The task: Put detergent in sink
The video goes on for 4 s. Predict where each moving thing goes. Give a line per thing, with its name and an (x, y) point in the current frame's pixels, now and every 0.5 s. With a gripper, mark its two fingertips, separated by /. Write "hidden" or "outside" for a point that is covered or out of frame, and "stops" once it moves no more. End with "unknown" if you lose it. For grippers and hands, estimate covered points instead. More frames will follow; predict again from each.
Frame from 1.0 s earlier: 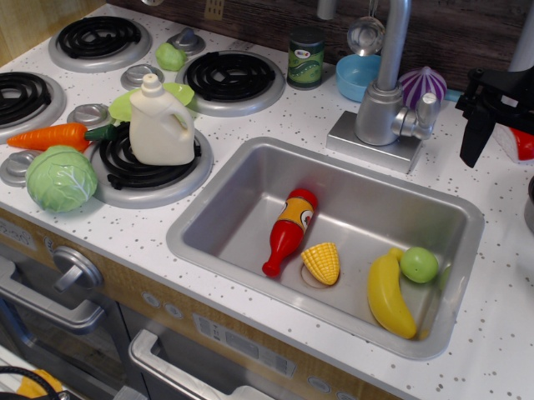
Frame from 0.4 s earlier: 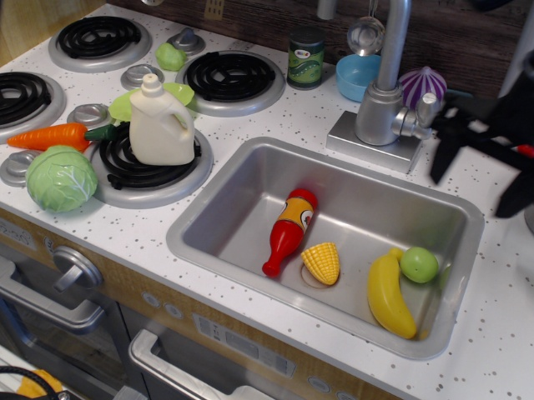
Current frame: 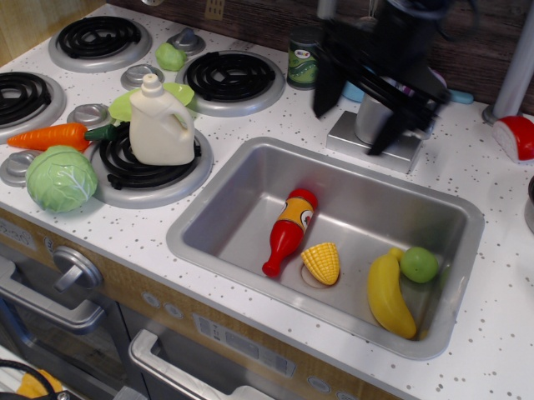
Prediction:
cream detergent jug: (161, 125) (161, 125) (161, 125) (161, 125) (161, 125) (182, 140) (280, 175) (314, 221) (335, 272)
black robot gripper: (319, 116)/(373, 154) (205, 51)/(228, 83) (156, 25)/(159, 56) (156, 66)/(157, 99) (156, 94)/(156, 128) (180, 120)/(182, 138) (286, 157)/(293, 174) (316, 204)/(322, 222) (336, 262)/(342, 282)

